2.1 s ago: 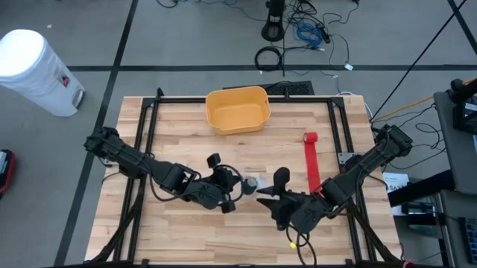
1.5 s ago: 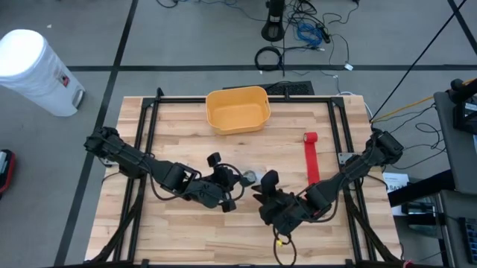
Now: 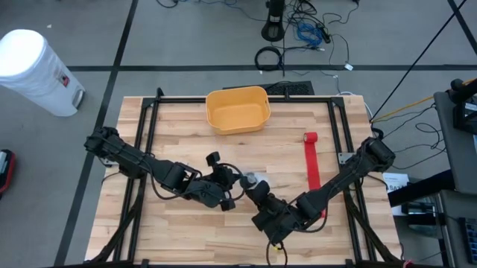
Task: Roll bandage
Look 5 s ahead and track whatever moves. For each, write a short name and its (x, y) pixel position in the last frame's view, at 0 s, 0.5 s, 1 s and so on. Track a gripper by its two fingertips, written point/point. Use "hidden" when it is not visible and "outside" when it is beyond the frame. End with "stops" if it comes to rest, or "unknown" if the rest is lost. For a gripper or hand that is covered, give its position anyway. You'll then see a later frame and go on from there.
clear plastic bag: (254, 181) (254, 180) (250, 182) (246, 185) hidden hidden hidden (210, 149) (203, 150) (205, 155) (207, 163)
dark green bandage roll: (249, 180) (250, 179) (248, 182) (245, 186) (241, 182) (236, 176) (224, 167) (200, 153) (197, 155) (195, 159) (196, 167)
robot's left gripper: (241, 175)/(241, 175) (242, 176)/(242, 176) (242, 176)/(242, 176) (245, 183)/(245, 184) (245, 184)/(245, 184) (240, 173)/(240, 174) (225, 156)/(225, 156) (198, 145)/(198, 145) (194, 151)/(194, 152) (194, 155)/(194, 155) (196, 160)/(199, 165)
robot's right gripper: (247, 192)/(246, 190) (249, 189)/(248, 187) (248, 190)/(248, 190) (245, 196)/(245, 196) (246, 197)/(246, 197) (247, 195)/(247, 193) (257, 198)/(257, 192) (277, 212)/(277, 205) stops

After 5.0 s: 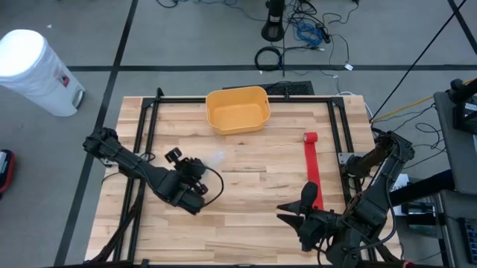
clear plastic bag: (207, 163) (216, 171) (224, 180) (212, 176) (199, 174) stops
dark green bandage roll: (196, 167) (200, 170) (204, 174) (192, 168) (182, 164) stops
robot's left gripper: (196, 160)/(199, 165) (217, 173)/(219, 179) (233, 182)/(234, 188) (214, 176)/(215, 181) (211, 175)/(213, 180) (233, 178)/(235, 184) (232, 188)/(232, 195) (230, 193)/(231, 199) stops
robot's right gripper: (278, 213)/(278, 206) (278, 214)/(278, 206) (278, 215)/(278, 207) (278, 216)/(278, 209) (281, 188)/(283, 182) (291, 140)/(293, 134) (304, 119)/(305, 114) (313, 130)/(315, 125) (321, 131)/(324, 127) (317, 135)/(320, 131) (314, 139)/(317, 135)

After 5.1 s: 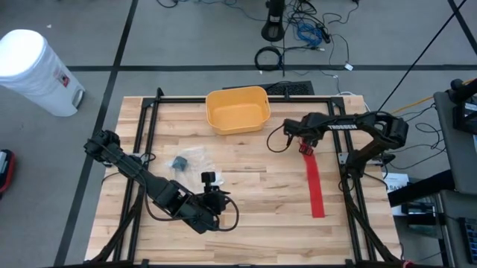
robot's right gripper: (312, 140)/(314, 135) (298, 139)/(300, 134) (304, 136)/(306, 132) (290, 138)/(293, 133) (281, 141)/(287, 136) (283, 140)/(290, 133) (291, 142)/(296, 134) (292, 139)/(296, 134) (293, 141)/(296, 136) (295, 139)/(297, 136) (296, 138)/(297, 137)

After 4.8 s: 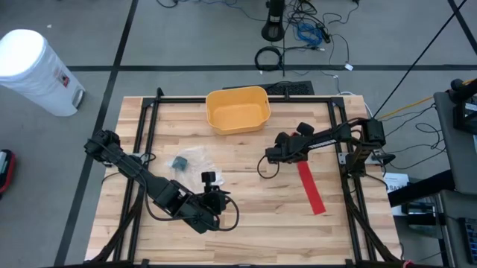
red bandage roll: (306, 172) (303, 174) (291, 177) (273, 188) (281, 211) (293, 231) (292, 229) (291, 226) (290, 225) (286, 221) (281, 216)
robot's left gripper: (230, 192)/(231, 199) (230, 192)/(231, 199) (226, 202)/(226, 209) (219, 212)/(220, 220) (265, 242)/(265, 250) (271, 249)/(270, 258) (275, 228)/(277, 242) (277, 218)/(280, 233) (282, 216)/(284, 228) (276, 205)/(276, 206) (265, 190)/(265, 190)
robot's right gripper: (296, 138)/(297, 137) (293, 142)/(294, 141) (270, 154)/(271, 153) (264, 178)/(264, 177) (284, 201)/(284, 199) (297, 224)/(296, 223) (294, 221)/(293, 219) (292, 217)/(292, 215) (291, 218)/(291, 217) (292, 218)/(291, 217) (289, 222)/(288, 221)

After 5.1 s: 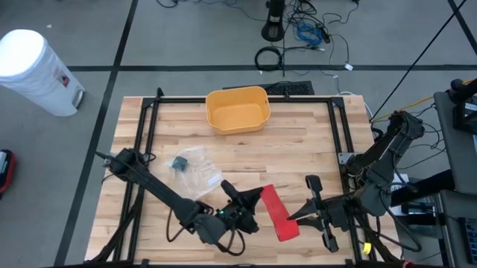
red bandage roll: (280, 215) (277, 214) (276, 218) (275, 222) (271, 218) (269, 215) (267, 213) (267, 212) (270, 215) (274, 218) (275, 219)
robot's left gripper: (263, 188)/(263, 188) (260, 182)/(260, 182) (267, 190)/(267, 190) (268, 213)/(268, 213) (268, 211)/(268, 212) (265, 218)/(265, 218) (257, 206)/(258, 210) (241, 207)/(246, 216) (246, 237)/(247, 249) (252, 231)/(256, 248) (262, 221)/(267, 240)
robot's right gripper: (289, 222)/(288, 221) (286, 226)/(286, 224) (282, 227)/(282, 225) (278, 220)/(277, 219) (271, 213)/(271, 212) (270, 212)/(270, 211) (271, 212)/(270, 211) (275, 212)/(274, 211) stops

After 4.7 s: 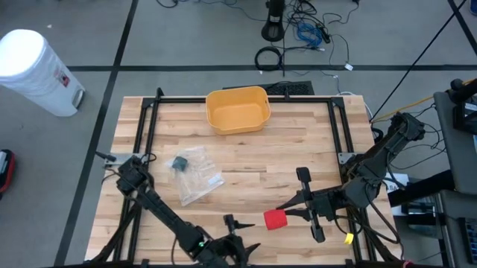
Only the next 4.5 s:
red bandage roll: (275, 219) (275, 219) (275, 220) (274, 220) (274, 219) (274, 218) (265, 204) (260, 194) (259, 189) (254, 194)
robot's left gripper: (254, 226)/(259, 245) (264, 221)/(269, 240) (266, 223)/(270, 239) (267, 225)/(271, 239) (272, 225)/(274, 234) (269, 212)/(270, 213) (256, 176)/(256, 177) (243, 155)/(243, 155) (246, 145)/(246, 145) (248, 160)/(248, 160)

